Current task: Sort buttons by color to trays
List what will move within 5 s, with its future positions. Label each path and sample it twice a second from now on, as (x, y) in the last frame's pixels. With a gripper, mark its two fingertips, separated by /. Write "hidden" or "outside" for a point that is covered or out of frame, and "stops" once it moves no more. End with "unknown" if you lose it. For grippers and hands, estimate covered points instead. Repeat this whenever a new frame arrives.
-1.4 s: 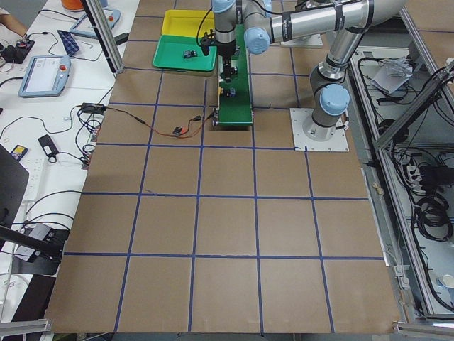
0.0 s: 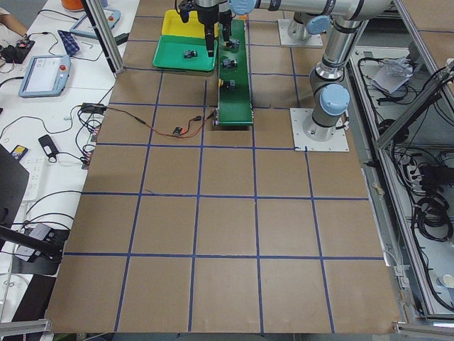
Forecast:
yellow push button: (231, 45) hidden hidden hidden (190, 28) stops
green push button: (229, 63) (229, 61) (229, 58) (229, 56) (229, 53) (229, 51) (229, 49) (228, 47) (228, 45) (228, 43) (228, 40)
yellow push button: (227, 84) (227, 81) (227, 78) (227, 75) (226, 72) (226, 70) (226, 67) (226, 65) (226, 63) (226, 61) (226, 58)
robot's right gripper: (228, 47)/(230, 37) (230, 46)/(230, 41) (222, 35)/(223, 31) (199, 16)/(200, 13) (190, 21)/(191, 17) (194, 9)/(197, 1) outside (224, 21)/(224, 12) (226, 33)/(226, 24) (226, 40)/(226, 31) (227, 44)/(226, 36)

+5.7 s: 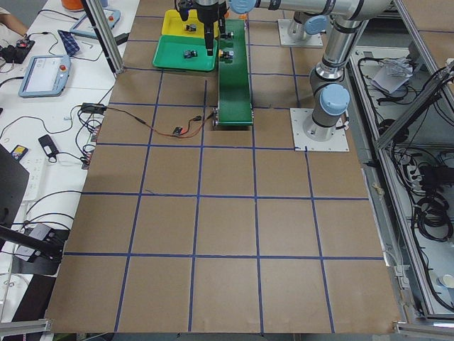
green push button: (227, 36) hidden hidden (199, 46) stops
yellow push button: (226, 55) (226, 53) (226, 51) (226, 49) (226, 47) (226, 45) (226, 43) (226, 41) (222, 35) (217, 27) (201, 26)
robot's right gripper: (224, 38)/(224, 34) (207, 32)/(207, 27) (197, 41)/(198, 36) (201, 29)/(202, 19) (222, 15)/(222, 5) (228, 22)/(228, 13) (229, 30)/(229, 21) (227, 40)/(227, 30) (227, 43)/(227, 36) (223, 35)/(224, 31) (200, 23)/(201, 19)

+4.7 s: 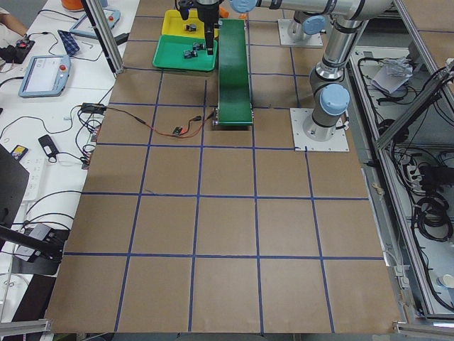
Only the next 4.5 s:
yellow push button: (215, 23) (193, 28) (189, 29) stops
robot's right gripper: (216, 29)/(216, 25) (192, 26)/(194, 21) (189, 28)/(190, 24) (187, 28)/(190, 19) (198, 6)/outside outside outside stops

